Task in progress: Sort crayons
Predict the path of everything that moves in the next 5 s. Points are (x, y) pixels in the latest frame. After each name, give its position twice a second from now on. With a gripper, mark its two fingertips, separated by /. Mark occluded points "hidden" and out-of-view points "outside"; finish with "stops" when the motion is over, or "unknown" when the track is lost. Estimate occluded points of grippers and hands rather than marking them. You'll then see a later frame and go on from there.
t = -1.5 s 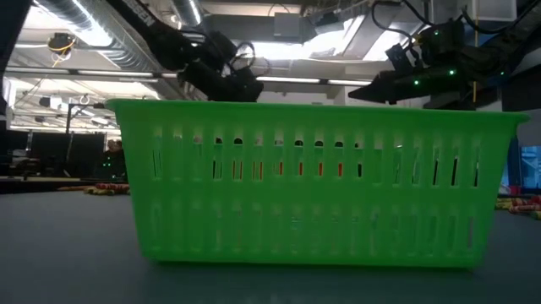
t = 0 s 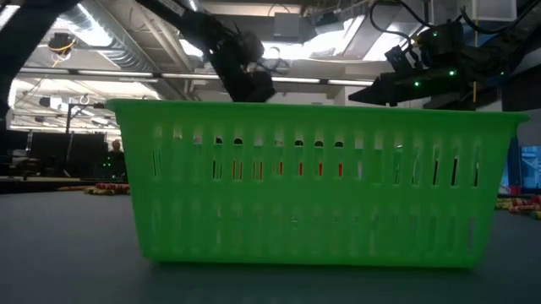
robot's left gripper: (261, 128)/(265, 128) (208, 120)/(211, 120) (152, 157)/(157, 158) (128, 179)/(134, 180) (129, 188)/(135, 190) (132, 190)/(136, 191) (146, 185)/(147, 185) (192, 154)/(192, 154) (253, 117)/(253, 117) (272, 130)/(272, 130) (282, 155)/(282, 155)

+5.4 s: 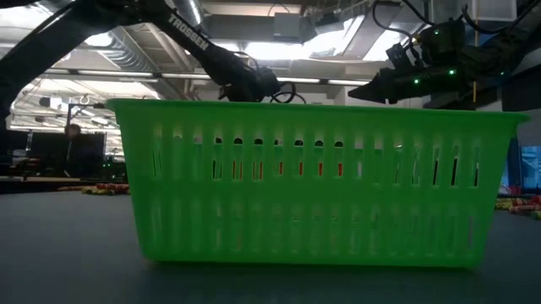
robot's left gripper: (279, 161)/(280, 161) (274, 131)/(277, 130) (235, 110)/(238, 109) (187, 121)/(190, 122) (148, 166)/(153, 167) (135, 179)/(141, 180) (138, 183)/(143, 184) (134, 191)/(138, 191) (133, 194)/(134, 194) (161, 166)/(161, 166) (225, 125)/(226, 125)

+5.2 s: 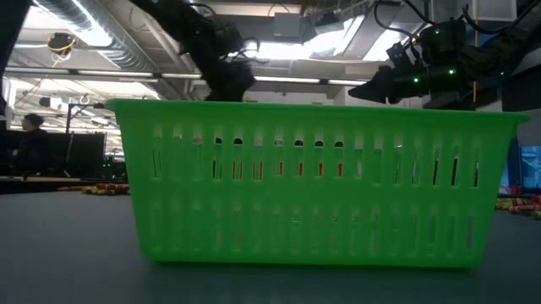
robot's left gripper: (247, 121)/(248, 121) (284, 142)/(285, 142) (284, 152)/(286, 152) (290, 125)/(293, 125) (258, 89)/(260, 88) (233, 63)/(233, 60) stops
robot's right gripper: (349, 87)/(351, 89) (349, 87)/(351, 89) (349, 89)/(352, 91) (349, 91)/(352, 93) (349, 97)/(352, 99) (351, 114)/(353, 115) (400, 125)/(400, 127) (399, 155)/(404, 154) (399, 186)/(407, 185) (400, 198)/(408, 197) (403, 195)/(403, 195)

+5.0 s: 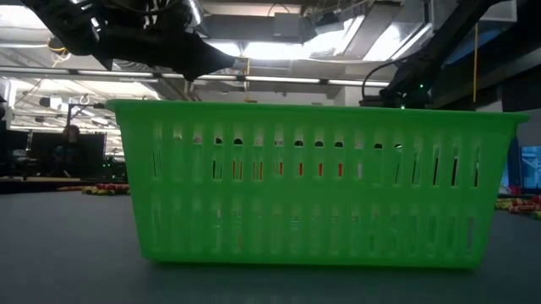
robot's left gripper: (234, 63)/(234, 59) (234, 63)/(234, 59) (234, 61)/(234, 58) (234, 61)/(234, 58) (234, 61)/(234, 58) (234, 64)/(234, 61) (206, 114)/(210, 113) (176, 141)/(181, 141) (141, 177)/(146, 178) (125, 184)/(131, 186) (130, 183)/(135, 185)
robot's right gripper: (403, 195)/(403, 195) (403, 163)/(404, 163) (347, 128)/(347, 128) (307, 130)/(307, 130) (291, 144)/(292, 144) (297, 134)/(300, 135) (326, 105)/(328, 106) (326, 87)/(329, 87) (327, 94)/(329, 94) stops

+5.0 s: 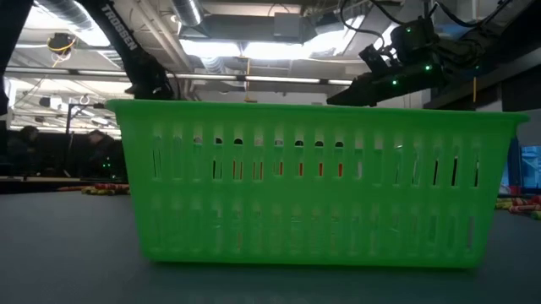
robot's left gripper: (130, 183)/(135, 185) (142, 182)/(146, 183) (143, 191)/(145, 192) (190, 162)/(190, 162) (273, 119)/(273, 119) (284, 143)/(284, 143) (286, 143)/(287, 143) (292, 138)/(292, 138) (293, 138)/(293, 138) (297, 134)/(297, 134) (287, 138)/(290, 139)

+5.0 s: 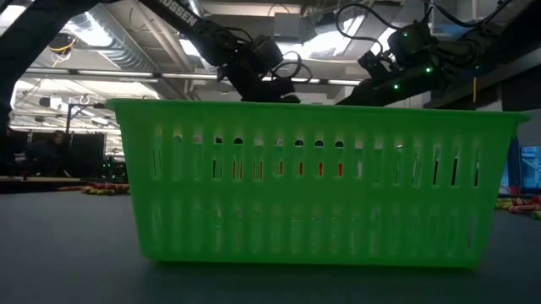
robot's left gripper: (287, 138)/(290, 139) (250, 139)/(252, 141) (203, 139)/(205, 141) (174, 156)/(176, 158) (154, 168)/(158, 169) (117, 168)/(121, 172) (96, 179)/(98, 184) (95, 184)/(97, 189) (104, 165)/(104, 166) (93, 161)/(93, 161) (88, 168)/(88, 168)
robot's right gripper: (329, 105)/(331, 105) (329, 106)/(332, 106) (325, 85)/(328, 86) (332, 115)/(335, 117) (325, 79)/(328, 81) stops

